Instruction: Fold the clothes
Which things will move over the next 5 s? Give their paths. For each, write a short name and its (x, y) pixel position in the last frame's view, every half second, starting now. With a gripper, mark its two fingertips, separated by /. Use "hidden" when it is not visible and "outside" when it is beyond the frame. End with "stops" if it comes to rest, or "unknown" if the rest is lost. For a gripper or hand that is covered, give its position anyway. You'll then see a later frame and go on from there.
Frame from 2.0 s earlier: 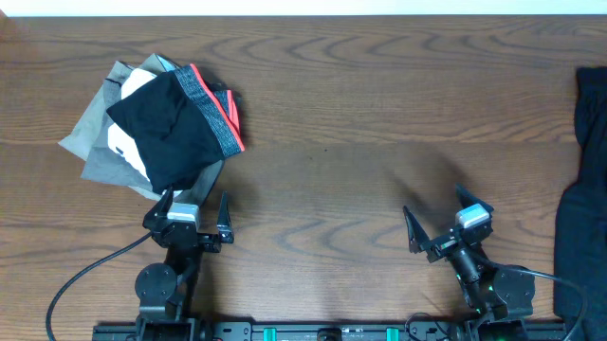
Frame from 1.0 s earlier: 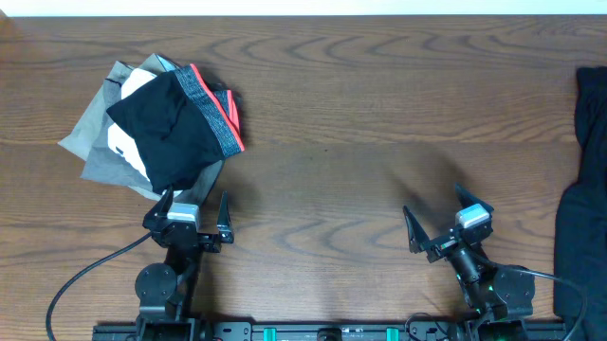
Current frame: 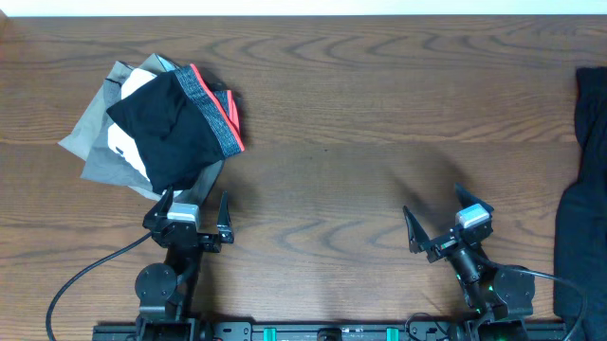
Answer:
robot's left gripper: (179, 182)/(231, 192) (189, 188)/(235, 192) (196, 168)/(243, 174) (196, 139)/(243, 133) (204, 142)/(250, 136) (204, 154)/(250, 147) stops
robot's right gripper: (407, 209)/(453, 187) (402, 213)/(445, 189) (410, 204)/(454, 181) (403, 147)/(448, 141) (476, 97)/(522, 112) (588, 125)/outside outside (566, 131)/(566, 131) (428, 74)/(428, 74) (344, 96)/(344, 96) (349, 91)/(356, 90)

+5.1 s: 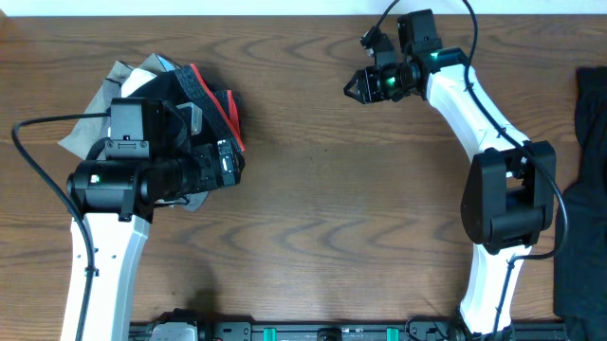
black polo shirt: (588, 213) (588, 213) (588, 213) (588, 213) (587, 212) (586, 211) (505, 167) (432, 135) (414, 135) (425, 127) (454, 110)
robot's left gripper: (204, 156)/(250, 151) (204, 156)/(250, 151) (204, 155)/(250, 150) (205, 152)/(251, 148) (229, 155)/(275, 158) (230, 154)/(277, 158) (230, 150)/(277, 154) (224, 148)/(272, 152) (222, 147)/(271, 151) (222, 146)/(271, 150) (223, 141)/(272, 146)
robot's right gripper: (347, 91)/(358, 89) (347, 88)/(365, 85) (376, 83)/(398, 84) (486, 101)/(518, 116) (594, 130)/outside (602, 170)/(602, 170) (495, 82)/(495, 82) (367, 122)/(369, 121) (449, 99)/(471, 108) (455, 122)/(455, 122) (604, 74)/(604, 74)

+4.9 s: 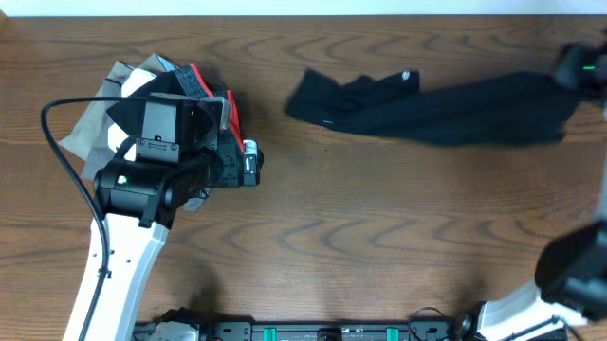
black polo shirt: (448, 110) (480, 111) (487, 112) (487, 112) (483, 111) (483, 111) (483, 111) (483, 111) (482, 111) (480, 111) (483, 115)
robot's right gripper: (577, 76)/(577, 76) (564, 76)/(580, 87) (405, 89)/(431, 92) (386, 103)/(393, 103) (389, 77)/(393, 77) (367, 108)/(393, 106) (322, 104)/(322, 104) (381, 88)/(407, 91) (538, 128)/(563, 150) (535, 136)/(536, 137) (592, 107)/(592, 107)

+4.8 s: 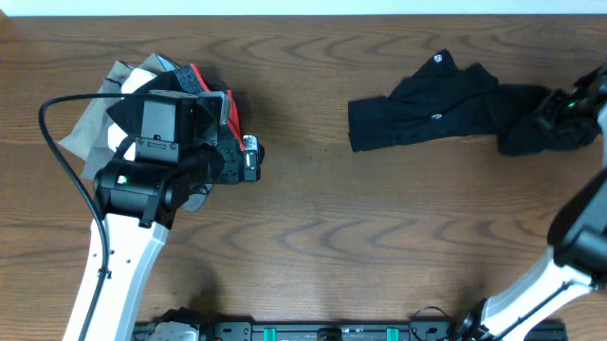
black polo shirt: (477, 110) (493, 122) (484, 120) (469, 122) (469, 123) (469, 123) (415, 138) (372, 150) stops
robot's left gripper: (223, 137)/(272, 142) (224, 134)/(273, 139) (301, 118)/(342, 132) (345, 118)/(379, 131) (348, 124)/(377, 127) (368, 138)/(383, 140) (310, 126)/(311, 126) (266, 122)/(294, 124) (333, 116)/(360, 127) (347, 115)/(370, 134) (347, 113)/(357, 123)
robot's right gripper: (538, 124)/(538, 124) outside outside (588, 106)/outside (574, 103)/(596, 125) (551, 112)/(573, 132) (549, 114)/(569, 132) (482, 128)/(503, 141) (472, 137)/(493, 152) stops

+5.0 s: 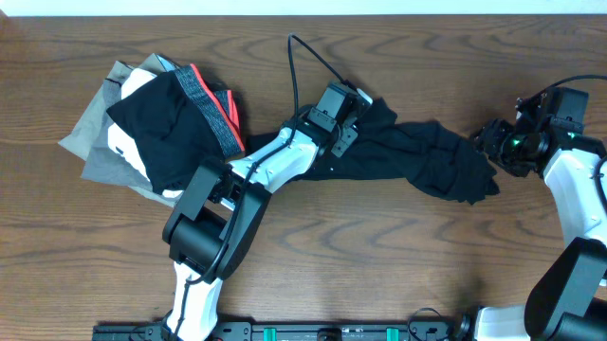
black polo shirt: (372, 150) (370, 146) (358, 143) (344, 140) (330, 137) (318, 137) (322, 132) (338, 123) (353, 114) (364, 134) (389, 131)
robot's left gripper: (347, 113)/(357, 123) (348, 82)/(349, 83) (305, 59)/(306, 60) (274, 60)/(276, 61) (263, 60)/(265, 61) (243, 52)/(245, 53) (239, 51)/(241, 51) (239, 50)/(241, 50) (249, 29)/(251, 29) (279, 39)/(281, 40) outside
robot's right gripper: (471, 139)/(492, 153) (472, 139)/(492, 151) (439, 133)/(462, 139) (397, 151)/(423, 152) (397, 154)/(397, 154) (396, 151)/(416, 150) (342, 161)/(363, 144) (361, 150)/(361, 150) (477, 92)/(477, 92) (573, 72)/(573, 72) (571, 40)/(571, 40)

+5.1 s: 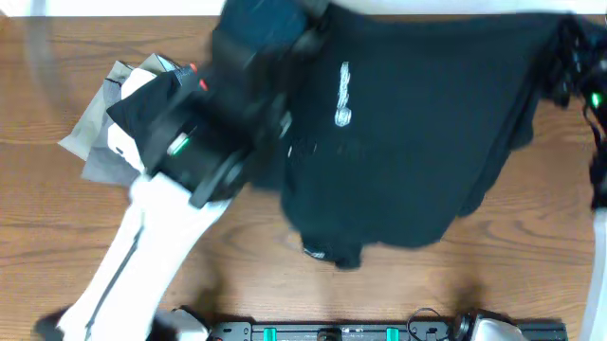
black polo shirt: (398, 123) (465, 19) (415, 131) (415, 131) (415, 131) (415, 131) (400, 135) (388, 137) stops
robot's left gripper: outside outside (277, 62)/(291, 80) (291, 80)/(319, 104) (328, 121)/(352, 138) (342, 131)/(353, 139) (293, 127)/(294, 127) (245, 134)/(264, 138) (306, 104)/(327, 115) (305, 119)/(317, 128) (256, 123)/(257, 124)
robot's right gripper: (566, 15)/(566, 15) (586, 8)/(586, 8) (518, 88)/(554, 79) (495, 113)/(524, 120) (474, 123)/(500, 132) (457, 122)/(484, 129) (457, 122)/(484, 129) (456, 123)/(485, 130) (459, 155)/(472, 161) (457, 174)/(461, 177) (475, 183)/(480, 186)

